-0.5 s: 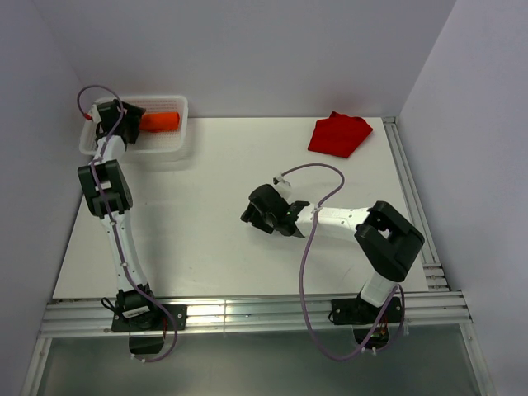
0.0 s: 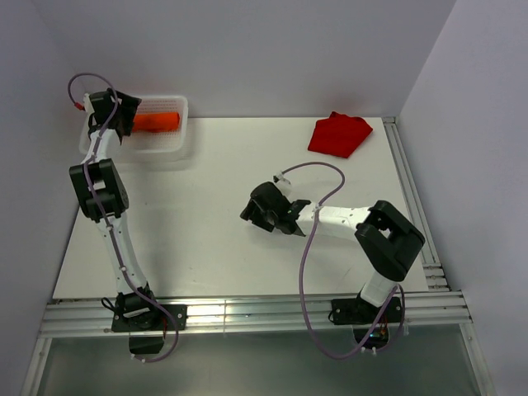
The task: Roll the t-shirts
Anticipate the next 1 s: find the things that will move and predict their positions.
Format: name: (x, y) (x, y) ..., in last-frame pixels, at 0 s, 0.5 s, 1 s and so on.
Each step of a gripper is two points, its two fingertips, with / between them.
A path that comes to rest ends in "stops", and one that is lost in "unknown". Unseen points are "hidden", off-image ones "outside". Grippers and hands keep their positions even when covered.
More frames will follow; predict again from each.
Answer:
robot's left gripper: (134, 122)/(140, 101) (137, 111)/(151, 96) (181, 147)/(200, 153)
robot's right gripper: (243, 214)/(256, 221) (252, 198)/(266, 206) (293, 188)/(308, 200)

